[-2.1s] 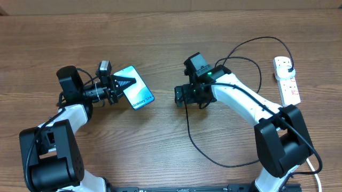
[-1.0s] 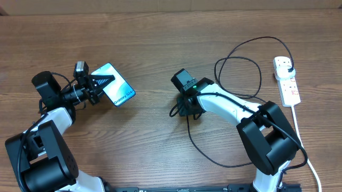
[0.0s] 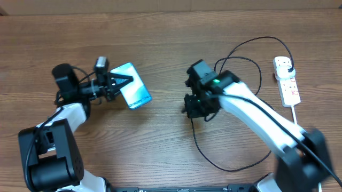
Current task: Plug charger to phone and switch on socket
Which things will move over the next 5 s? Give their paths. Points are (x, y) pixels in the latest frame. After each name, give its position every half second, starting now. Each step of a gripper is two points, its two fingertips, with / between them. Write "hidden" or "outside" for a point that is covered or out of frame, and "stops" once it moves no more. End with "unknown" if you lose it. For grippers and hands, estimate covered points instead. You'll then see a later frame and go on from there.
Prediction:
blue-screen smartphone: (131, 86) (138, 65) (140, 66) (142, 66) (142, 66) (142, 66) (142, 66) (143, 67) stops
black charging cable: (240, 98) (234, 101) (233, 99) stops
robot's left gripper: (134, 79)/(134, 79) (140, 58)/(140, 58) (141, 58)/(141, 58) (144, 59)/(144, 59) (144, 59)/(144, 59) (144, 59)/(144, 59) (145, 59)/(145, 59) (146, 60)/(146, 59) (146, 60)/(146, 60) (146, 60)/(146, 60) (148, 61)/(148, 61)
robot's right gripper: (191, 114)/(191, 114) (169, 133)/(169, 133) (159, 123)/(159, 123) (162, 116)/(162, 116) stops

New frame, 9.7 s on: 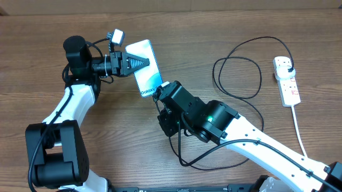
blue-screen smartphone: (144, 68) (149, 70) (151, 70) (149, 70) (149, 67) (151, 64) (168, 69) (185, 70) (182, 76) (173, 84) (165, 92)
robot's left gripper: (149, 62)/(149, 62) (154, 62)/(154, 62) (155, 63)/(155, 63) (155, 63)/(155, 63) (151, 60)/(151, 60) (157, 59)/(157, 59) (172, 64)/(172, 64) (194, 65)/(194, 65) (178, 75)/(178, 75) (175, 88)/(175, 88) (169, 88)/(169, 88)
robot's right gripper: (163, 117)/(163, 117) (162, 113)/(164, 111) (158, 114)/(163, 111) (161, 108)/(161, 108) (158, 102)/(159, 101) (155, 104)/(162, 99) (149, 100)/(177, 86) (187, 91)/(217, 85) (192, 84)/(220, 86) (186, 84)/(214, 87) (185, 87)/(214, 90)

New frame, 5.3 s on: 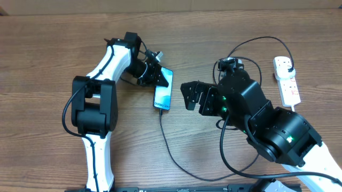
blue-screen smartphone: (163, 88) (164, 89) (164, 95) stops
robot's left gripper: (167, 85)/(168, 85) (168, 87)/(168, 86) (165, 92)/(169, 91) (163, 92)/(171, 90) (158, 91)/(173, 87) (149, 89)/(168, 86) (131, 90)/(152, 88) (111, 54)/(139, 55) (65, 78)/(104, 76) (29, 136)/(74, 125) (27, 137)/(72, 125)
robot's right gripper: (185, 87)/(214, 91) (185, 85)/(213, 90) (181, 86)/(209, 92) (178, 88)/(207, 94) (175, 91)/(202, 99) (176, 92)/(203, 100) (178, 91)/(205, 100) (239, 93)/(243, 96) (297, 86)/(298, 87) (302, 80)/(302, 80) (298, 78)/(298, 79)

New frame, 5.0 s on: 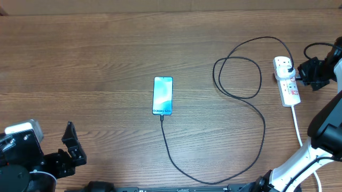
robot's left gripper: (27, 137)/(72, 125) (27, 137)/(72, 125) (28, 140)/(73, 129) (28, 141)/(73, 130) (28, 141)/(73, 130) (17, 165)/(63, 152) outside outside outside stops
robot's right gripper: (298, 78)/(298, 78) (289, 81)/(289, 81) (291, 84)/(291, 84) (296, 79)/(296, 79) (287, 84)/(287, 84) (301, 66)/(301, 66) outside outside outside outside outside

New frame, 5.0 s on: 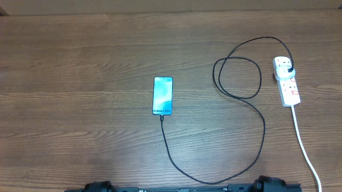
robot's left gripper: outside outside outside (43, 156)/(75, 142) (67, 119)/(95, 110) (76, 120)/(102, 111) (81, 123)/(106, 114) stops
robot's right gripper: outside outside outside outside outside outside outside outside outside outside (267, 123)/(271, 121)

